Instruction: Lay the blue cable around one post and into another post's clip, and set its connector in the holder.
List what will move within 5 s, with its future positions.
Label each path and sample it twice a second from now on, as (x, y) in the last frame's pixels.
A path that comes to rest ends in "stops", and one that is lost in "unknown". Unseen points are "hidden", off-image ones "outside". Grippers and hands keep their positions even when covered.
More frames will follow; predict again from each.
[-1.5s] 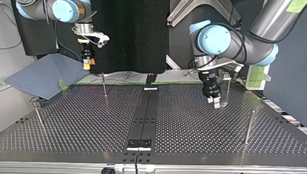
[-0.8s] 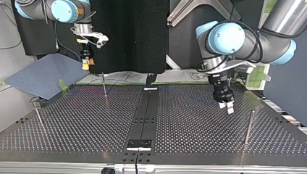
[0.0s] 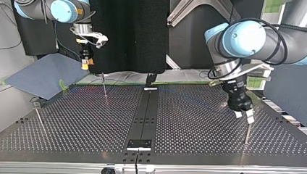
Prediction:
blue cable: (157, 87) (163, 91) (169, 94) (176, 97) (176, 96) stops
robot's left gripper: (245, 118) (259, 122) (273, 128) (288, 138) (285, 137) (289, 137) (274, 124) (262, 121) (254, 116) (252, 121) (246, 119)

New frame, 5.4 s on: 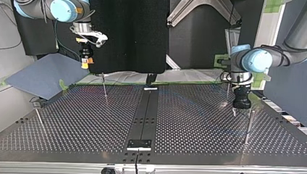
robot's left gripper: (243, 115) (234, 113) (238, 111) (240, 109) (239, 102) (252, 98) (283, 108) outside (295, 121) (277, 125) (263, 112)

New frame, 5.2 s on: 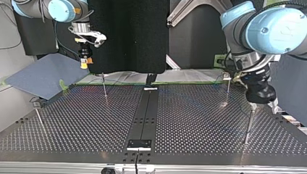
robot's left gripper: (265, 109) (286, 109) (292, 104) (279, 98) (274, 109) (268, 120) (248, 115) (239, 112) (241, 104) (246, 105) (256, 109)

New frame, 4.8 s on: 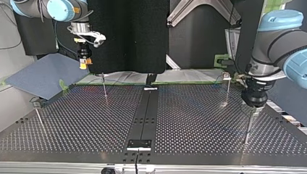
robot's left gripper: (251, 108) (257, 107) (260, 106) (257, 106) (228, 100) (209, 87) (196, 72) (185, 55) (178, 41) (170, 37) (174, 46)
robot's right gripper: (85, 64) (85, 64) (85, 64) (85, 64) (86, 64) (95, 60) (109, 62) (122, 56) stops

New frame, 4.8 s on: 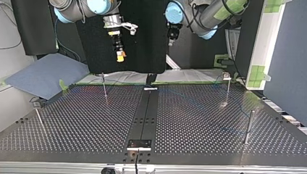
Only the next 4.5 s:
robot's left gripper: (171, 42) (175, 51) (176, 57) (176, 63) (176, 67) stops

